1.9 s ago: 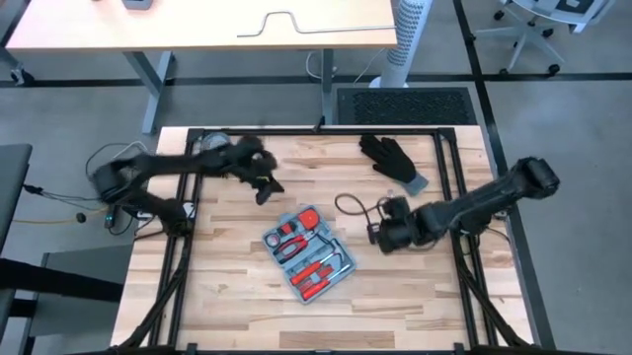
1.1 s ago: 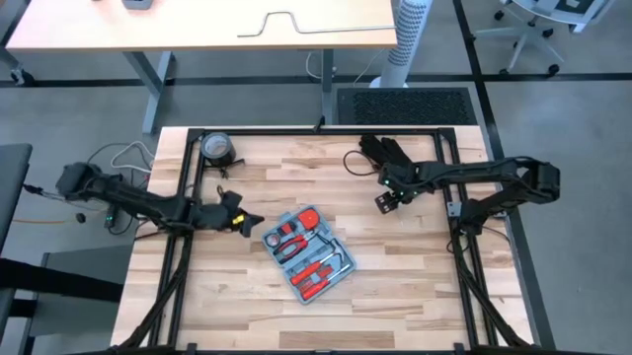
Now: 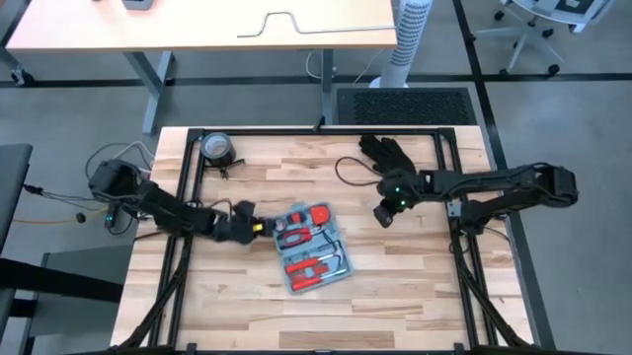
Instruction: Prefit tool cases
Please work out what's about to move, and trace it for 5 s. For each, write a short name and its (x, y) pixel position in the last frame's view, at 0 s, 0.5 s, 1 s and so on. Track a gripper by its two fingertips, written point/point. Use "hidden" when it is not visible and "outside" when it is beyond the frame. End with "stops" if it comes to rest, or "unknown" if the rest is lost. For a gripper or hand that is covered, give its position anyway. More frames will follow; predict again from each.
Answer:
open blue-grey tool case with red tools: (313, 248) (302, 235) (302, 235) (302, 235) (302, 235) (302, 235) (308, 235) (314, 236) (320, 237) stops
left gripper: (281, 223)/(281, 226) (281, 200)/(281, 203) (274, 206)/(274, 209) (267, 213)/(266, 216) (259, 221)/(258, 224) (269, 228)/(268, 231) (272, 231)/(271, 234) (272, 232)/(271, 235) (272, 236)/(271, 239) (268, 246)/(267, 249) (265, 255)/(264, 257)
right gripper: (376, 210)/(378, 214) (374, 204)/(376, 207) (368, 205)/(370, 208) (362, 207)/(364, 210) (359, 209)/(361, 212) (340, 217)/(341, 221) (329, 220)/(330, 224) (322, 222)/(323, 226) (316, 223)/(319, 225) (319, 216)/(321, 219) (319, 208)/(322, 210)

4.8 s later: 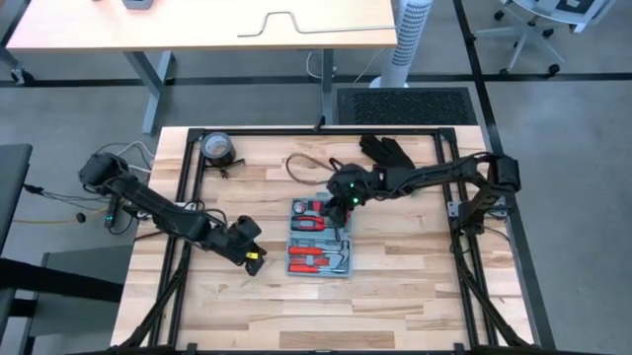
left gripper: (266, 251)/(265, 254) (265, 259)/(263, 262) (268, 266)/(265, 268) (275, 269)/(273, 272) (280, 254)/(279, 257) (281, 258)/(280, 262) (276, 259)/(274, 262) (272, 262)/(270, 265) (270, 266)/(268, 269) (268, 271)/(266, 274) (268, 275)/(266, 278)
right gripper: (320, 212)/(323, 215) (317, 201)/(320, 203) (318, 190)/(321, 193) (327, 180)/(328, 183) (325, 181)/(327, 184) (328, 192)/(330, 195) (324, 204)/(326, 207) (333, 205)/(335, 208) (346, 204)/(348, 207) (352, 204)/(353, 207) (353, 207)/(354, 210)

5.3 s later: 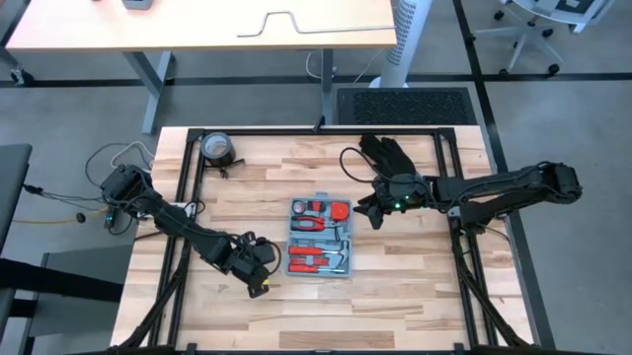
left gripper: (268, 277)/(266, 280) (269, 278)/(267, 281) (275, 280)/(273, 283) (275, 278)/(273, 281) (277, 268)/(276, 271) (293, 254)/(292, 257) (315, 240)/(315, 243) (330, 231)/(330, 234) (310, 239)/(309, 242) (289, 247)/(287, 250) (287, 253)/(285, 256)
right gripper: (354, 208)/(354, 211) (354, 209)/(354, 212) (354, 209)/(354, 212) (354, 208)/(354, 211) (353, 206)/(354, 209) (352, 212)/(353, 215) (351, 221)/(352, 224) (348, 230)/(349, 233) (343, 240)/(344, 243) (339, 247)/(341, 250) (338, 243)/(340, 246)

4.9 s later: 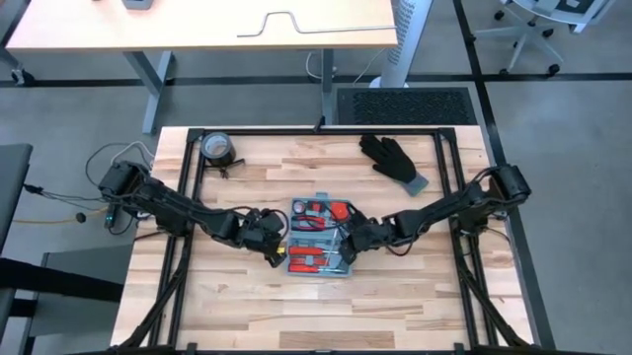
open blue-grey tool case with red tools: (320, 237) (320, 237) (308, 243) (312, 244) (320, 243) (329, 242) (328, 241) (328, 241) (328, 236) stops
right gripper: (339, 246)/(341, 248) (334, 232)/(336, 235) (316, 235)/(318, 238) (311, 238)/(313, 241) (309, 241)/(311, 244) (306, 244)/(309, 247) (324, 263)/(327, 266) (321, 267)/(324, 269) (320, 263)/(323, 265) stops

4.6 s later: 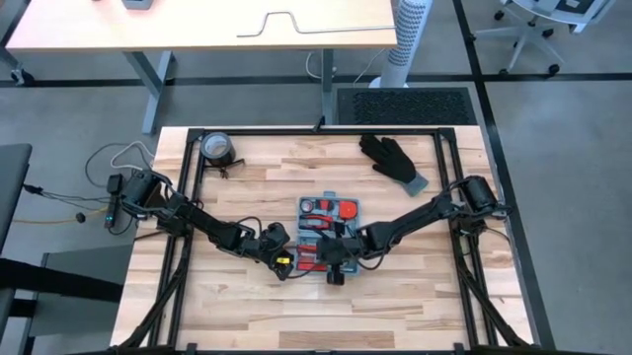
right gripper: (320, 261)/(323, 263) (321, 262)/(324, 264) (323, 263)/(326, 265) (323, 263)/(326, 265) (320, 261)/(323, 263) (324, 260)/(327, 262) (328, 258)/(331, 260) (328, 246)/(331, 248) stops

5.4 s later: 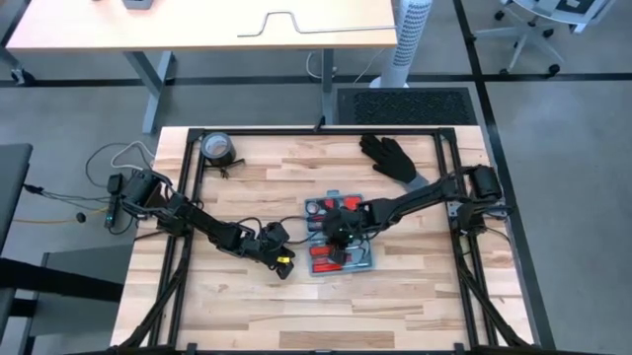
open blue-grey tool case with red tools: (339, 235) (339, 235) (339, 236) (342, 241) (341, 241) (336, 239) (319, 246) (318, 240) (323, 235) stops
left gripper: (295, 256)/(293, 259) (300, 250)/(298, 253) (314, 235)/(311, 237) (320, 239)/(317, 240) (321, 203)/(318, 205) (321, 191)/(318, 193) (296, 206)/(293, 208) (282, 224)/(280, 226) (283, 225)/(281, 227) (287, 221)/(285, 224) (292, 220)/(290, 223)
right gripper: (327, 246)/(330, 248) (337, 240)/(340, 243) (342, 244)/(344, 247) (340, 251)/(342, 254) (352, 267)/(354, 270) (355, 272)/(357, 275) (351, 264)/(353, 267) (355, 247)/(357, 250) (369, 245)/(371, 248) stops

